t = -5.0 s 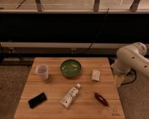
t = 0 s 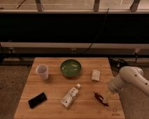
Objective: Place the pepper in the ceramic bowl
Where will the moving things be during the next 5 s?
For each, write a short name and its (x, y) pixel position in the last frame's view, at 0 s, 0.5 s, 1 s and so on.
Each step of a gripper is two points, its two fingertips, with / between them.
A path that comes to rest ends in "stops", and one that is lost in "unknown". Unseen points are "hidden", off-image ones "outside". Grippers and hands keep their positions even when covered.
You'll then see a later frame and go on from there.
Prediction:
dark red pepper: (101, 99) (101, 99) (101, 99) (101, 99) (101, 99) (101, 99) (101, 99) (101, 99) (101, 98) (101, 94) (101, 90)
robot's right gripper: (104, 101)/(103, 86) (102, 102)/(102, 87) (101, 104)/(100, 88) (99, 104)/(99, 89) (100, 106)/(100, 90) (100, 109)/(100, 92) (99, 106)/(100, 96) (100, 101)/(100, 100) (100, 97)/(100, 96) (101, 93)/(101, 92) (100, 89)/(101, 88)

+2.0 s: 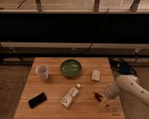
dark red pepper: (101, 99) (101, 99) (101, 99) (101, 99) (101, 98) (101, 94) (101, 90) (97, 84) (93, 79) (89, 73) (85, 70)
robot's right gripper: (100, 106)/(100, 90) (100, 109)/(100, 92) (99, 106)/(100, 96) (100, 101)/(100, 100) (100, 97)/(100, 96) (101, 93)/(101, 92) (100, 89)/(101, 88) (98, 82)/(98, 81) (93, 76)/(93, 75) (88, 72)/(88, 71) (84, 70)/(84, 69)

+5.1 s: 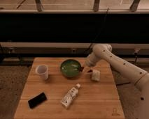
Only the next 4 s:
dark red pepper: (85, 70) (81, 68) (78, 67) (77, 66) (76, 66) stops
robot's right gripper: (83, 69)/(83, 68) (79, 68)/(79, 67) (77, 67)/(77, 66) (75, 66)/(75, 65) (75, 68)/(74, 64) (74, 68)/(74, 64) (74, 69)/(74, 63) stops

